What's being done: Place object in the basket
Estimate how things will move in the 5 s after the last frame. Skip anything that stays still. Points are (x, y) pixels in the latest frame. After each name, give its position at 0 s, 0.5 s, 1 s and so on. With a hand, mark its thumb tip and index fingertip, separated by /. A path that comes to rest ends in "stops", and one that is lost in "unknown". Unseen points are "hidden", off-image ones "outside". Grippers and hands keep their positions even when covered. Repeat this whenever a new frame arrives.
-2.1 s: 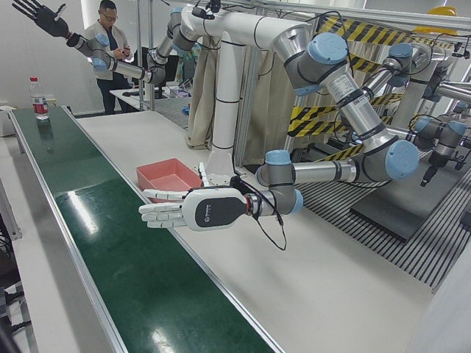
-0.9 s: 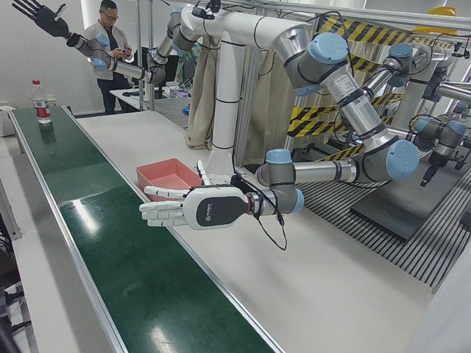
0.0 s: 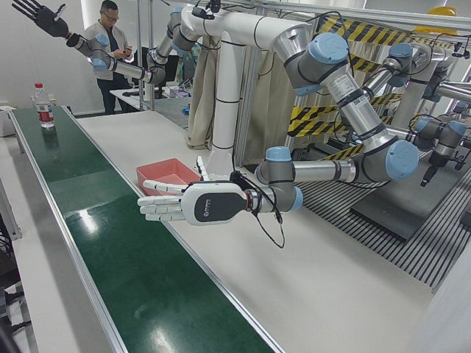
clear plastic bottle with red cap: (44, 107) (45, 109) (47, 111) (48, 113) (50, 115) (52, 117) (53, 119) (55, 121) (56, 123) (58, 126) (60, 129)
right white robot hand: (199, 157)/(144, 183) (199, 154)/(145, 179) (199, 151)/(145, 175) (199, 147)/(147, 168) (201, 140)/(150, 159) (208, 134)/(158, 153) (214, 127)/(166, 147) (207, 129)/(163, 146) (201, 130)/(159, 146) (194, 132)/(150, 148) (187, 134)/(136, 153)

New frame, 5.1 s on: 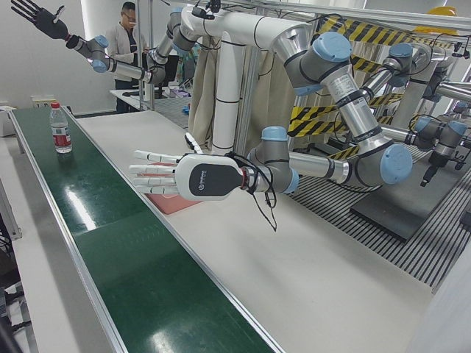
clear plastic bottle with red cap: (60, 129) (62, 132) (64, 134) (66, 137) (67, 139) (69, 142) (72, 146) (74, 148) (76, 151) (79, 154) (81, 158)
right white robot hand: (186, 134)/(134, 154) (181, 146)/(126, 166) (176, 159)/(117, 179) (169, 165)/(110, 185) (162, 166)/(102, 185) (154, 166)/(95, 186) (151, 173)/(94, 194) (149, 176)/(94, 199) (148, 176)/(94, 200) (144, 175)/(94, 197) (140, 174)/(94, 194)

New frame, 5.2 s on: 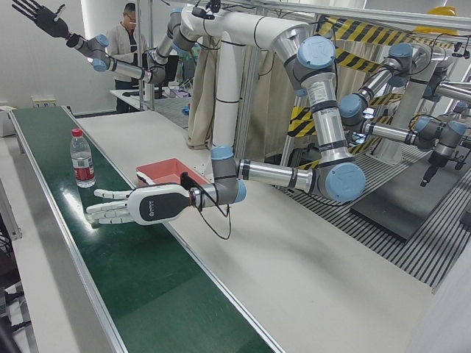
clear plastic bottle with red cap: (82, 160) (85, 164) (88, 167) (91, 171) (93, 175) (95, 178) (98, 182) (102, 186) (117, 163) (133, 140) (149, 130)
right white robot hand: (138, 173)/(94, 193) (136, 170)/(88, 192) (134, 168)/(82, 191) (132, 165)/(77, 190) (129, 163)/(76, 186) (126, 161)/(75, 182) (118, 166)/(73, 181) (109, 170)/(73, 179) (122, 146)/(91, 153) (134, 122)/(110, 128) (149, 112)/(128, 116)

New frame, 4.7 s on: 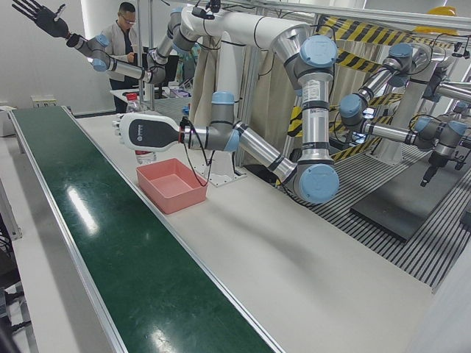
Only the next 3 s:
clear plastic bottle with red cap: (140, 130) (156, 129) (172, 128) (175, 134) (178, 141) (178, 144) (167, 167)
right white robot hand: (140, 112)/(118, 116) (155, 113)/(136, 116) (171, 114)/(153, 116) (174, 118)/(149, 126) (177, 122)/(145, 136) (186, 128)/(157, 135) (192, 116)/(161, 133)

